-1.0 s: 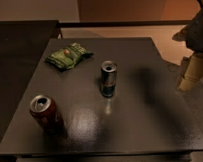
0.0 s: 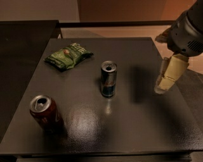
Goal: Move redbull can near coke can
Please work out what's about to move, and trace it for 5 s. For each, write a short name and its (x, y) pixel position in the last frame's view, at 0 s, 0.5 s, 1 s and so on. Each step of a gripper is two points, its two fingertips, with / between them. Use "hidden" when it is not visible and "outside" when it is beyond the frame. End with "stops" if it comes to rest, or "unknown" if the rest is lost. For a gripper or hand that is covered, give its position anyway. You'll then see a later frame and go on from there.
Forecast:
blue and silver Red Bull can: (108, 79) (108, 79) (108, 79) (108, 79) (108, 79) (108, 79) (108, 79) (106, 80) (101, 86) (90, 95) (80, 102)
robot gripper with beige fingers: (159, 91)/(156, 39) (143, 92)/(140, 43) (128, 93)/(125, 47) (119, 94)/(118, 49) (112, 95)/(113, 51) (108, 88)/(109, 59) (107, 83)/(108, 65) (105, 83)/(106, 67) (100, 89)/(100, 70) (89, 100)/(88, 78) (78, 108)/(77, 84)

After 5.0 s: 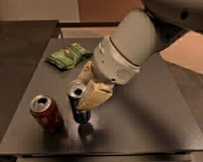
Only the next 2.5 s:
blue and silver Red Bull can: (80, 102) (74, 103) (73, 105) (73, 107) stops
robot gripper with beige fingers: (78, 108)/(77, 84) (72, 109)/(71, 85) (71, 110)/(70, 88) (70, 112)/(69, 91) stops

